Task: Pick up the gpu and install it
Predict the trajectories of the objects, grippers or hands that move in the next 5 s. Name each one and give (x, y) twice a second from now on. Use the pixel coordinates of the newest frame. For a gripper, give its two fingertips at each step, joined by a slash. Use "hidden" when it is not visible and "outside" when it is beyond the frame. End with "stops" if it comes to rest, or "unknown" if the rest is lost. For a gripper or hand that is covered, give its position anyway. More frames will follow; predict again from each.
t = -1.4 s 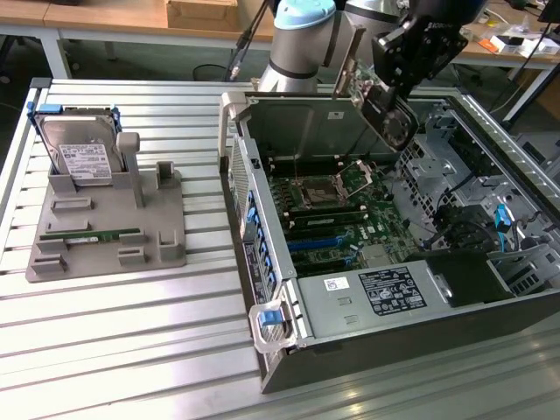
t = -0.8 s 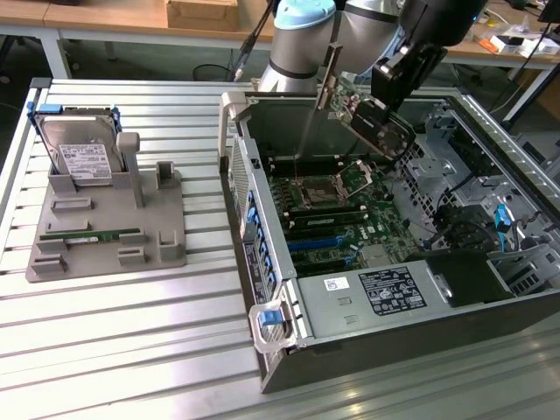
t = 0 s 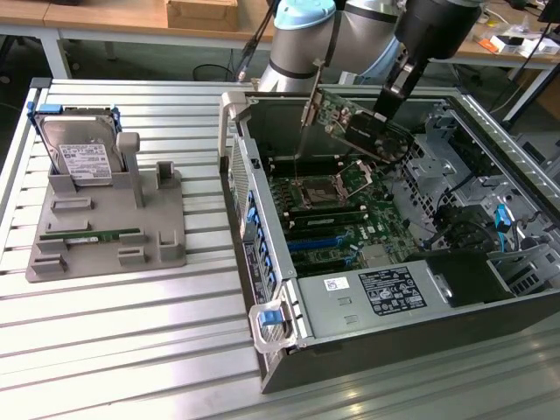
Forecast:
graphics card: (357, 126) (356, 131) (355, 135) (355, 141) (355, 149) (356, 157) (357, 165) (353, 173) (348, 180) (346, 185) (346, 185)
gripper: (345, 115)/(341, 121) (343, 118)/(341, 124) (341, 120)/(341, 128) (338, 124)/(340, 131) (337, 128)/(341, 136) (344, 141)/(348, 150) (345, 147)/(349, 155) (338, 154)/(342, 163) (334, 162)/(338, 171) stops

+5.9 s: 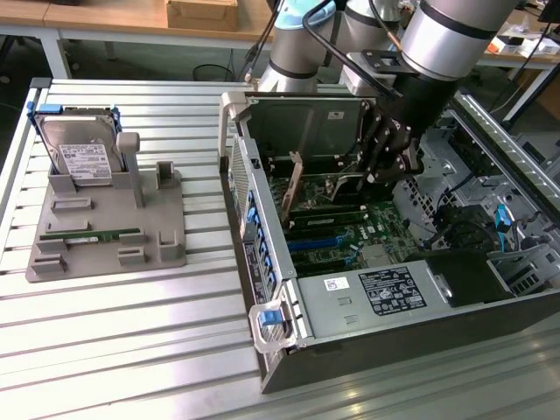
graphics card: (339, 191) (337, 196) (335, 201) (333, 206) (331, 211) (328, 214) (325, 218) (323, 222) (320, 224) stops
gripper: (326, 172)/(331, 181) (324, 178)/(329, 187) (322, 183)/(326, 191) (320, 188)/(324, 197) (317, 196)/(321, 204) (313, 202)/(317, 211) (309, 206)/(313, 215) (307, 209)/(311, 218) (305, 208)/(309, 217) stops

